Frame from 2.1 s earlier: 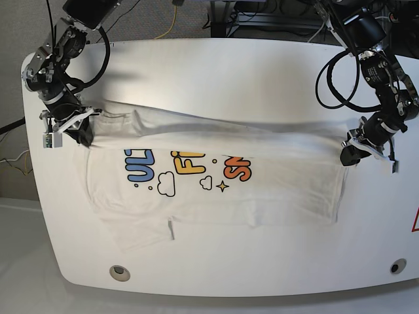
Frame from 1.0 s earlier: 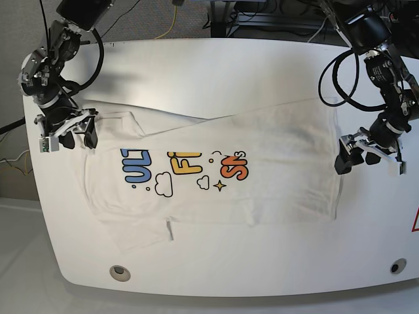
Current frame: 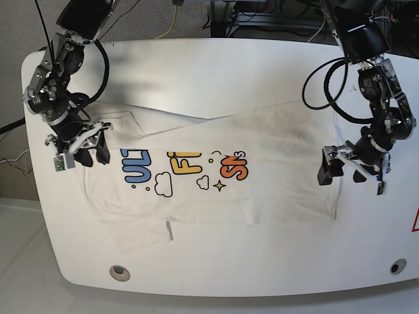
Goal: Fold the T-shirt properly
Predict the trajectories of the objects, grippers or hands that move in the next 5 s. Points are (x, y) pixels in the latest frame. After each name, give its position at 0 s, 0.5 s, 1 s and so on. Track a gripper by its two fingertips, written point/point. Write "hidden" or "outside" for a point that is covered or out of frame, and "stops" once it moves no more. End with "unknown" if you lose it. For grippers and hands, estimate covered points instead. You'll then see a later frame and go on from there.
robot's left gripper: (358, 183)/(326, 185) (333, 185)/(303, 181) (340, 178)/(325, 176) (376, 169)/(349, 166) (367, 154)/(340, 152) (362, 150)/(336, 149) (355, 153)/(329, 151) (348, 159)/(322, 156) (349, 158)/(323, 156) (349, 158)/(323, 155) (348, 161)/(325, 158)
robot's right gripper: (105, 161)/(91, 163) (104, 161)/(103, 161) (97, 161)/(92, 162) (94, 152)/(81, 153) (94, 148)/(81, 149) (94, 147)/(80, 149) (85, 141)/(72, 142) (79, 132)/(66, 133) (79, 128)/(66, 128) (80, 122)/(67, 123) (81, 122)/(67, 123)

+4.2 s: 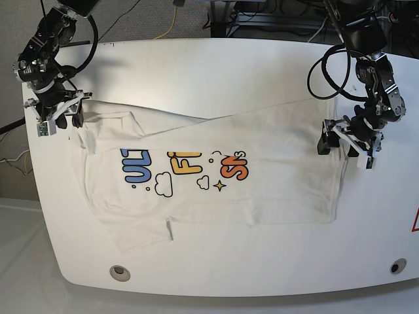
robot's left gripper: (349, 158)/(323, 155) (350, 161)/(323, 158) (347, 160)/(327, 159) (345, 156)/(326, 155) (347, 157)/(326, 157) (339, 157)/(329, 157) (338, 157)/(330, 156) (338, 156)/(330, 156) stops
robot's right gripper: (80, 125)/(66, 126) (80, 122)/(67, 123) (81, 122)/(68, 123) (81, 119)/(68, 120) (82, 119)/(68, 120) (82, 119)/(68, 120) (78, 119)/(65, 118) (72, 118)/(55, 115) (79, 116)/(61, 111) (88, 119)/(71, 114) (82, 116)/(81, 116)

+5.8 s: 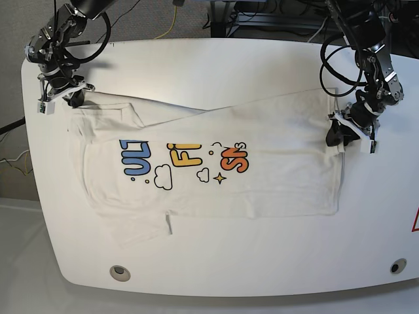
white printed T-shirt: (206, 160) (207, 154) (209, 141) (208, 133) (209, 129) (211, 125) (212, 124) (212, 124) (210, 123) (217, 122) (222, 121)
robot's left gripper: (339, 142)/(332, 142) (340, 131)/(333, 131) (343, 116)/(335, 115) (343, 107)/(335, 107) (343, 100)/(335, 100) (348, 94)/(341, 93) (349, 92)/(342, 92) (349, 92)/(342, 92) (355, 95)/(334, 93) (358, 98)/(332, 94) (369, 96)/(341, 92)
robot's right gripper: (78, 106)/(77, 105) (78, 99)/(78, 99) (77, 92)/(76, 92) (75, 81)/(74, 81) (75, 79)/(74, 79) (74, 77)/(73, 77) (75, 77)/(74, 76) (75, 77)/(73, 77) (80, 78)/(66, 75) (78, 83)/(48, 77) (74, 89)/(43, 83)

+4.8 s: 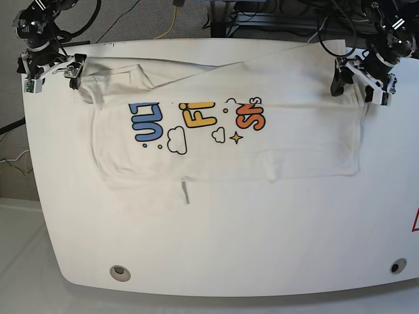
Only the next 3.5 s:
white printed T-shirt: (221, 122) (225, 121) (230, 120) stops
robot's left gripper: (364, 97)/(337, 94) (371, 94)/(343, 89) (371, 97)/(342, 93) (374, 110)/(344, 104) (377, 123)/(346, 118) (389, 138)/(357, 132) (393, 142)/(362, 137) (394, 144)/(362, 139)
robot's right gripper: (75, 87)/(44, 82) (66, 87)/(36, 80) (65, 96)/(34, 90) (67, 99)/(35, 93) (84, 115)/(49, 114) (100, 133)/(64, 136) (123, 147)/(86, 155) (122, 147)/(85, 156)

